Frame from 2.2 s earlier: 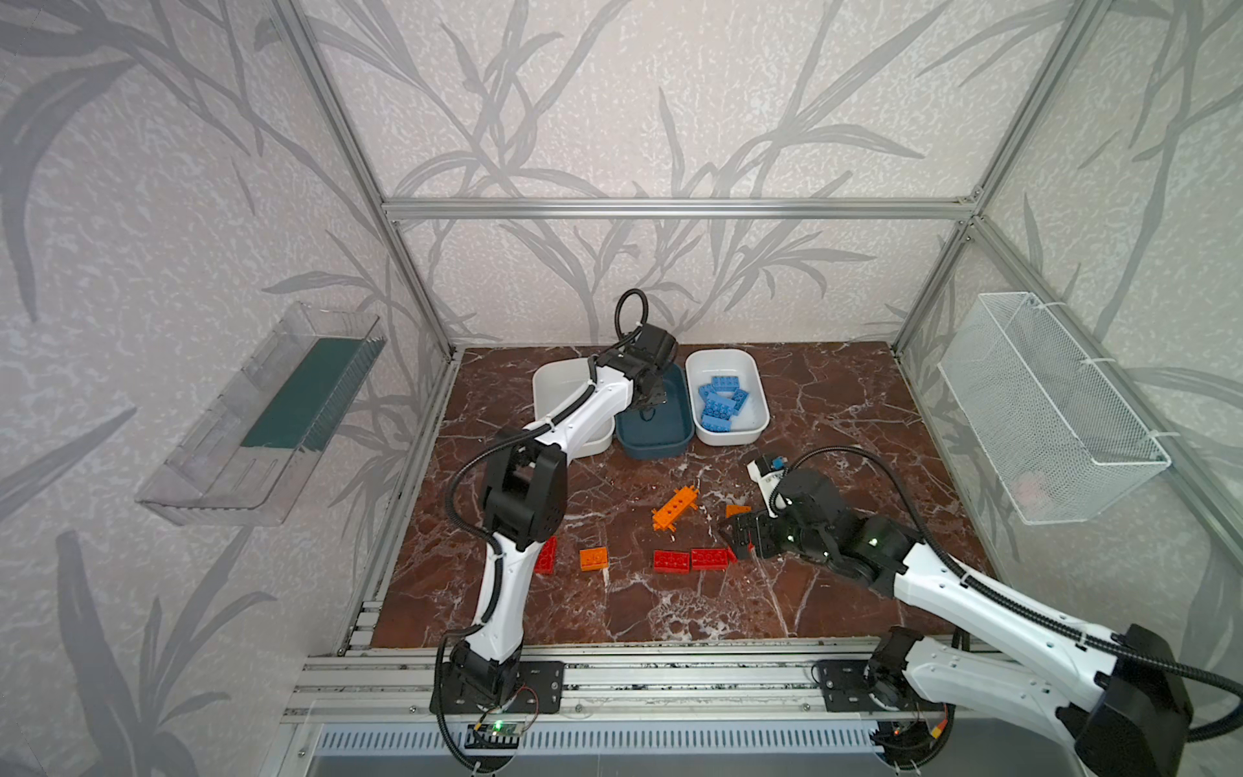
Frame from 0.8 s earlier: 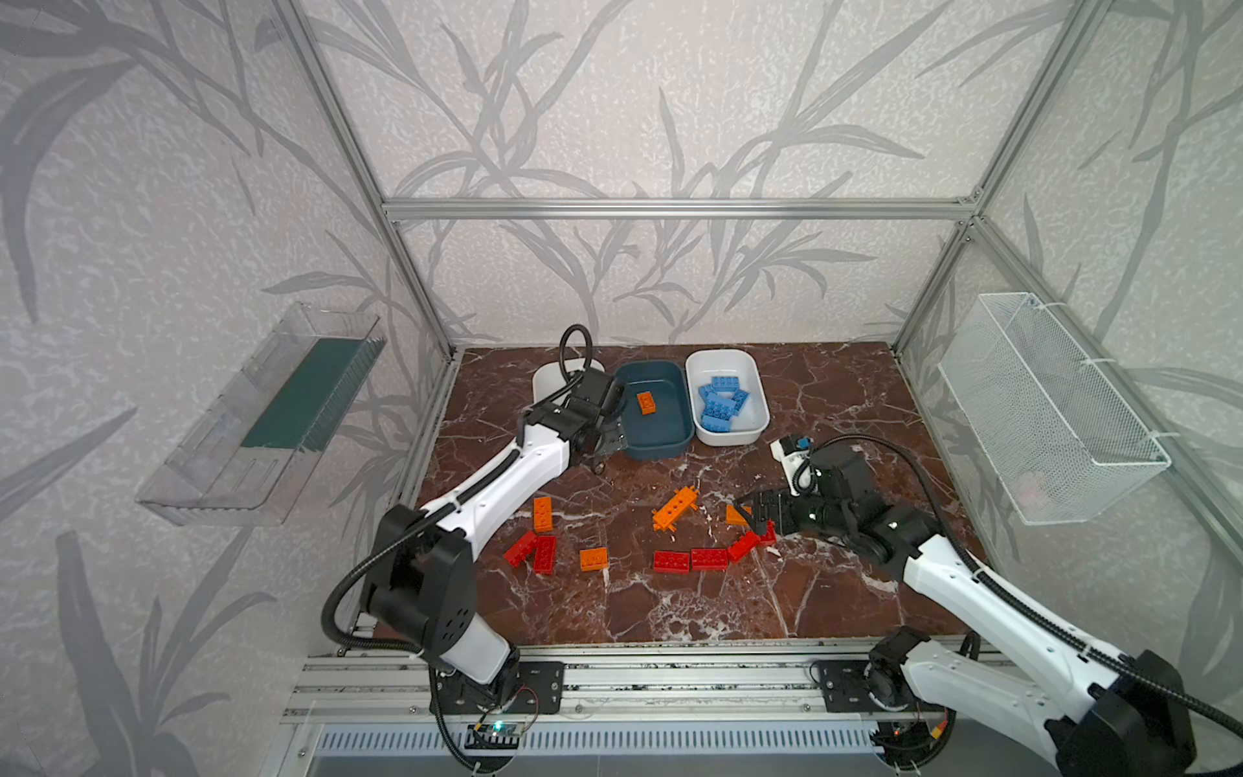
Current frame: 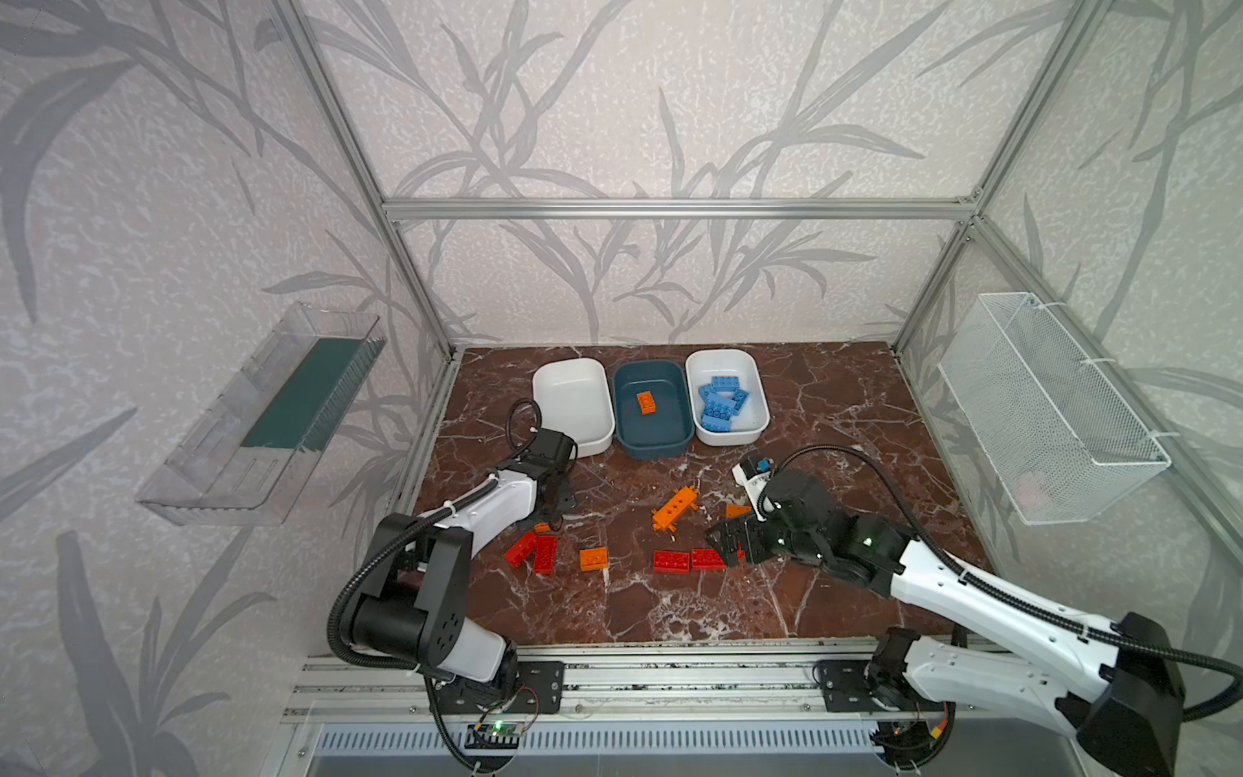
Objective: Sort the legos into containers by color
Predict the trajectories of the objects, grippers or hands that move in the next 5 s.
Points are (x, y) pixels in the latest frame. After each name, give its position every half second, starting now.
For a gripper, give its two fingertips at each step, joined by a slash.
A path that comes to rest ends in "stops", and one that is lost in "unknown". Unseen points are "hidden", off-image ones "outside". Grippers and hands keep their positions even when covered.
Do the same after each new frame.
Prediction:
orange brick: (542, 515) (557, 510) (602, 460) (647, 410) (645, 416) hidden (627, 418) stops
left gripper: (534, 521)/(565, 519) (548, 514)/(567, 508) (593, 463)/(613, 460) (639, 412)/(658, 412) (633, 410)/(660, 410) (612, 465)/(642, 460) (594, 542)/(626, 528) (589, 575)/(619, 560) stops
right gripper: (707, 534)/(728, 563) (708, 533)/(730, 562) (719, 525)/(740, 554) (730, 517)/(750, 546) (730, 507)/(748, 535) (731, 506)/(749, 535) (720, 521)/(739, 550) (717, 529)/(739, 558) stops

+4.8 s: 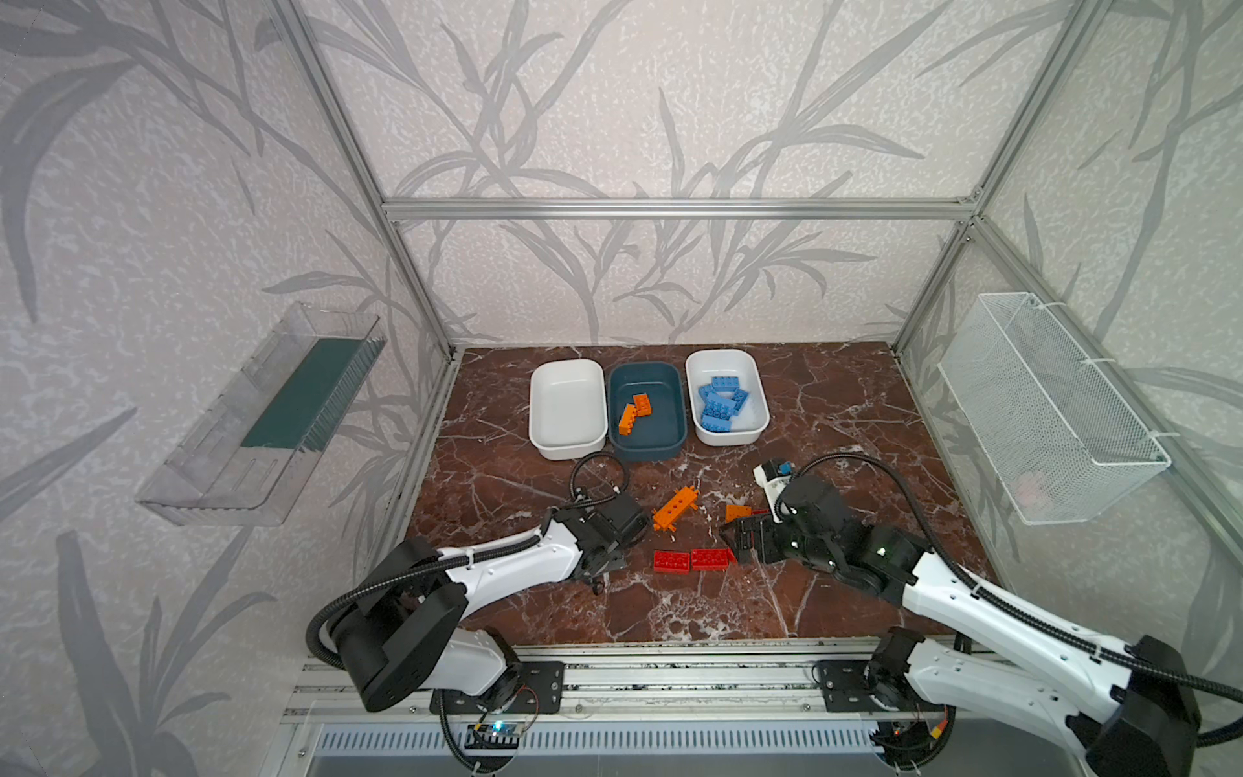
long orange piece with axles: (674, 509) (674, 509) (674, 509) (674, 509) (674, 509) (674, 509) (674, 509) (674, 511) (667, 497) (647, 419) (645, 402)
left gripper: (592, 575)/(612, 563) (598, 570)/(617, 558) (629, 457)/(648, 449) (653, 407)/(672, 401) (645, 422)/(674, 415) (653, 499)/(684, 486) (660, 509)/(691, 515) (664, 511)/(684, 521) (657, 493)/(677, 502) (636, 415)/(658, 418) (629, 395)/(655, 393)
right gripper: (721, 532)/(742, 559) (722, 530)/(744, 559) (724, 527)/(746, 556) (730, 508)/(749, 537) (734, 508)/(752, 537) (744, 517)/(763, 546) (750, 530)/(771, 559) (752, 532)/(773, 561) (749, 529)/(770, 558) (742, 516)/(761, 545) (740, 497)/(756, 525)

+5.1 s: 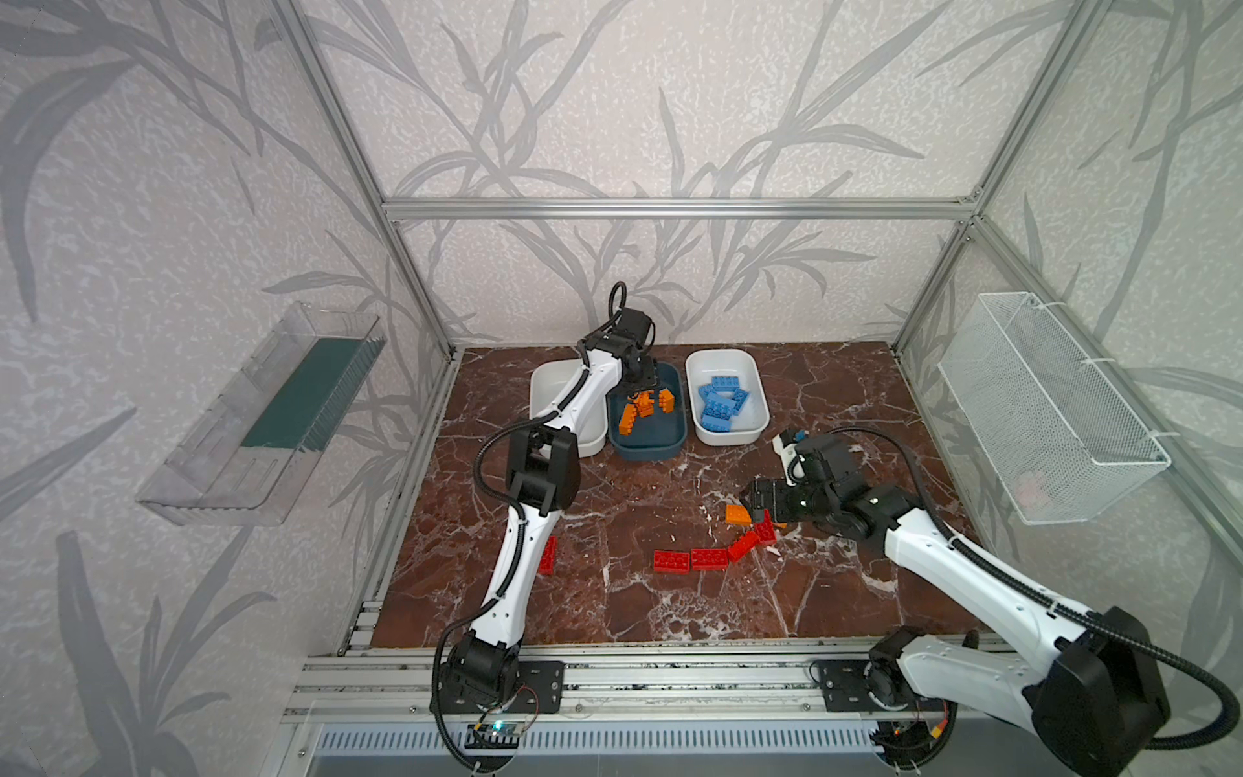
orange brick: hidden hidden hidden (782, 515) (778, 502) (742, 466) (673, 425) (653, 427) stops
left gripper: (627, 390)/(655, 388) (626, 430)/(656, 427) (605, 494)/(636, 484) (593, 533)/(621, 518) (590, 529)/(619, 513) (587, 517)/(616, 501) (581, 500)/(610, 484) (585, 504)/(614, 488) (593, 523)/(621, 508) (600, 543)/(627, 527) (594, 552)/(621, 537)
right gripper: (740, 493)/(755, 521) (737, 498)/(752, 524) (750, 505)/(773, 522) (769, 510)/(796, 518) (767, 497)/(790, 502) (731, 460)/(754, 464) (665, 415)/(688, 419) (655, 423)/(679, 429) (681, 464)/(700, 477) (706, 504)/(721, 524) (726, 515)/(738, 536)

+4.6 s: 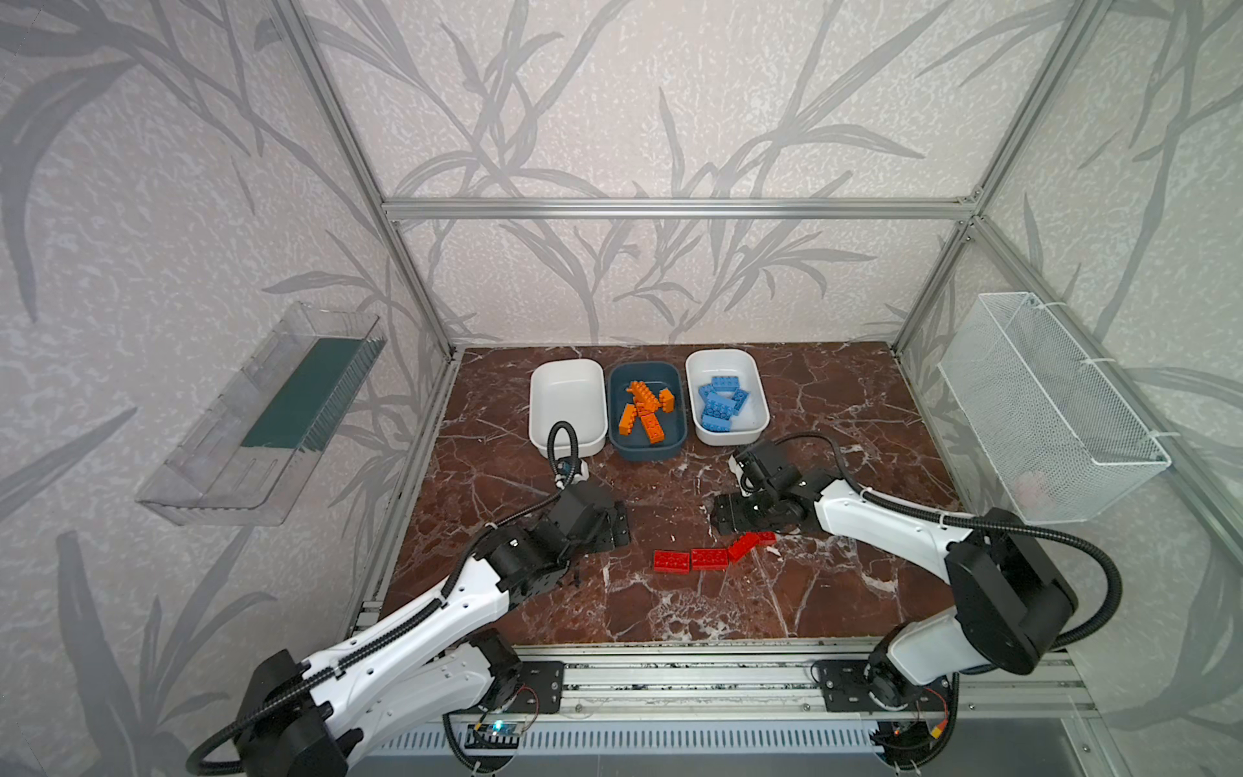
small orange brick: hidden hidden (740, 515) (740, 515) hidden (730, 499) hidden hidden (635, 435) stops
left gripper: (602, 548)/(629, 532) (590, 554)/(618, 538) (585, 559)/(610, 544) (578, 564)/(604, 549) (577, 567)/(602, 552) (577, 566)/(603, 551) (574, 560)/(602, 545) (555, 550)/(584, 535) (534, 559)/(564, 545) (515, 575)/(547, 563) (513, 567)/(543, 559)
right gripper: (713, 515)/(726, 536) (730, 515)/(742, 536) (723, 499)/(752, 505) (719, 514)/(754, 514) (719, 515)/(747, 515) (707, 486)/(733, 486) (665, 427)/(688, 429) (636, 411)/(660, 416) (639, 427)/(664, 440) (655, 449)/(677, 470) (671, 471)/(691, 495)

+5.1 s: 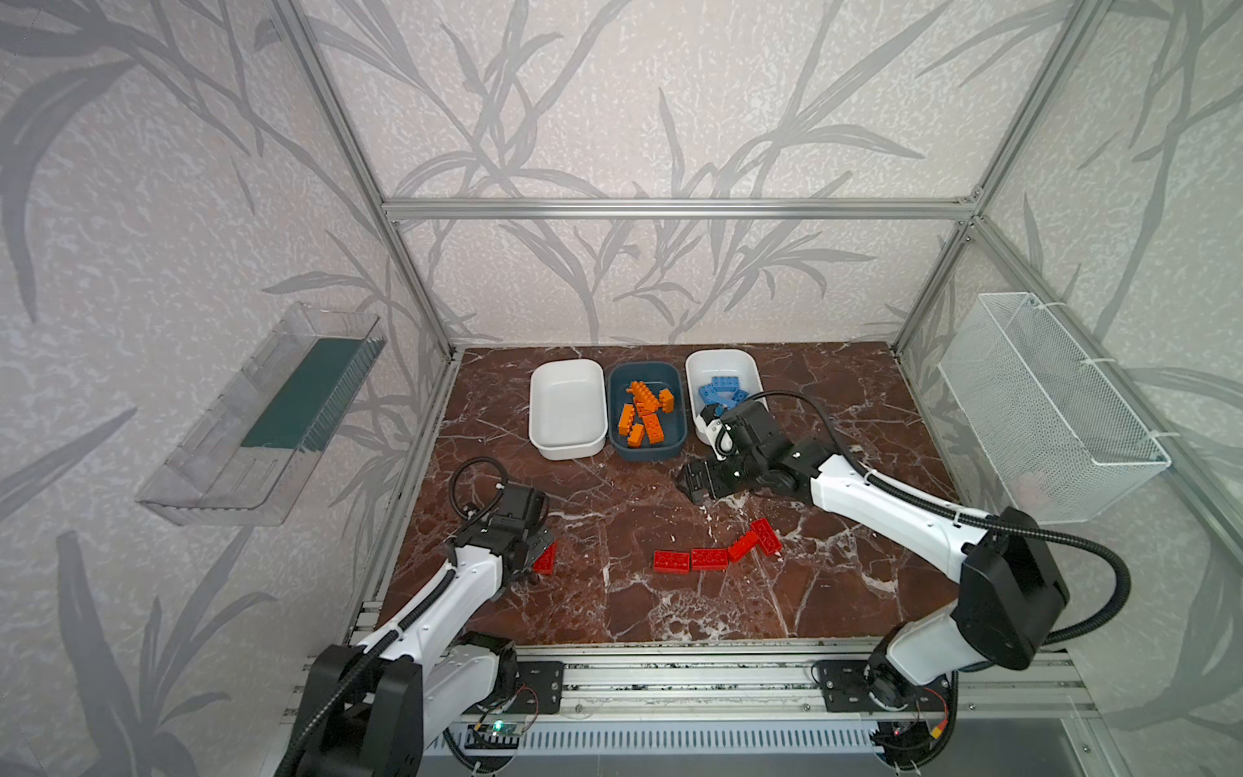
red brick: (546, 554) (548, 554) (548, 554) (548, 554) (548, 554) (548, 554) (548, 554) (548, 554) hidden (559, 550) (573, 489)
left gripper: (513, 563)/(542, 557) (515, 559)/(536, 557) (518, 537)/(539, 536) (527, 497)/(548, 496) (543, 435)/(565, 428) (553, 407)/(577, 398) (552, 473)/(581, 463) (546, 537)/(579, 528) (543, 559)/(571, 554) (548, 553)/(570, 552) (563, 487)/(584, 486)
right gripper: (676, 478)/(695, 503) (678, 484)/(697, 507) (679, 484)/(698, 507) (682, 485)/(703, 509) (692, 484)/(712, 507) (699, 484)/(719, 508) (699, 505)/(720, 530) (698, 527)/(721, 553) (704, 534)/(728, 561) stops

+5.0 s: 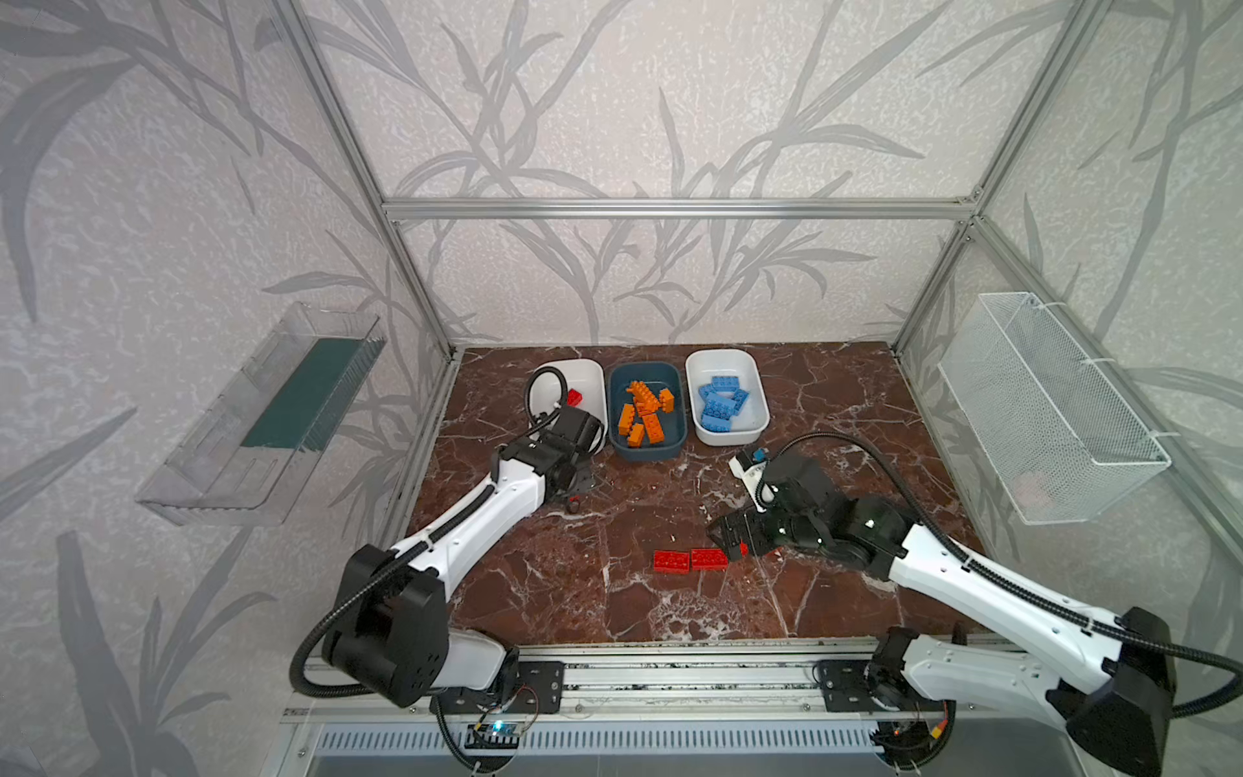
red brick: (573, 493) (572, 421) (572, 386) stops
left gripper: (563, 491)/(585, 491) (561, 420)/(582, 416) (578, 409)/(603, 402) (613, 450)/(644, 442) (642, 531)/(675, 528) (658, 582)/(692, 582) (657, 580)/(691, 581) (649, 570)/(684, 569) (638, 569)/(670, 567) (631, 574)/(662, 571) (625, 580)/(656, 576)
right gripper: (707, 532)/(730, 559) (710, 516)/(733, 544) (718, 508)/(741, 535) (731, 505)/(755, 534) (748, 518)/(771, 550) (757, 526)/(781, 559) (757, 526)/(781, 559) (753, 525)/(776, 558) (750, 523)/(774, 556) stops

